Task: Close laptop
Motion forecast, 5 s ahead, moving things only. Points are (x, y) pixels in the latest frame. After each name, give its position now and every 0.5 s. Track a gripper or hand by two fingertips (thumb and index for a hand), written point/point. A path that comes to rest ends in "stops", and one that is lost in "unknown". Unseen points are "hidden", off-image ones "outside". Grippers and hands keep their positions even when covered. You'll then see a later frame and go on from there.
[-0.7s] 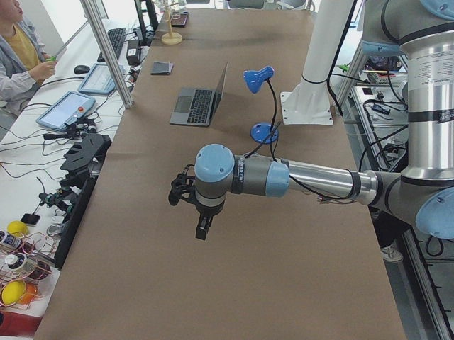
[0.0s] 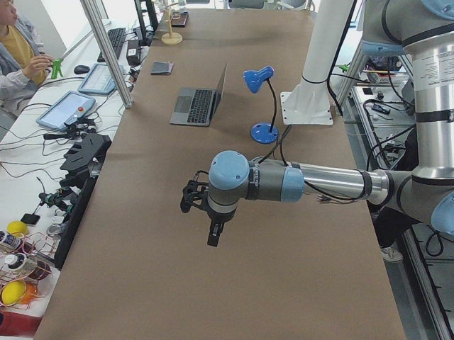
left gripper: (210, 245)/(215, 246) (211, 241)/(216, 242) (212, 237)/(216, 238) (214, 224)/(218, 225) (218, 180)/(222, 181) (223, 137)/(227, 137) (226, 111)/(230, 111) (227, 107)/(231, 107) (227, 104)/(232, 104) (224, 99)/(229, 100) (214, 95)/(218, 96)
right gripper: outside outside outside outside outside outside (240, 49)/(243, 49) (239, 55)/(241, 55) (237, 60)/(240, 60) (234, 62)/(236, 62) (225, 61)/(227, 61)
human hand on the left: (45, 57)/(52, 59) (33, 44)/(37, 42) (20, 31)/(22, 26) (9, 21)/(10, 13) (7, 22)/(7, 14) (4, 23)/(4, 16) stops

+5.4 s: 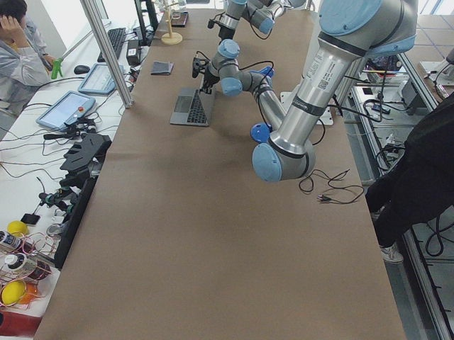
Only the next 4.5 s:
left gripper: (201, 91)/(205, 93) (187, 98)/(190, 99) (179, 110)/(182, 111) (175, 116)/(178, 116) (166, 117)/(170, 118) (162, 144)/(166, 145) (182, 209)/(188, 211) (188, 224)/(194, 226) (192, 232)/(198, 234) (197, 241)/(202, 242)
right gripper: (215, 60)/(217, 61) (201, 66)/(203, 67) (193, 78)/(195, 78) (189, 80)/(191, 80) (190, 58)/(192, 58) (194, 33)/(197, 33) outside outside outside outside

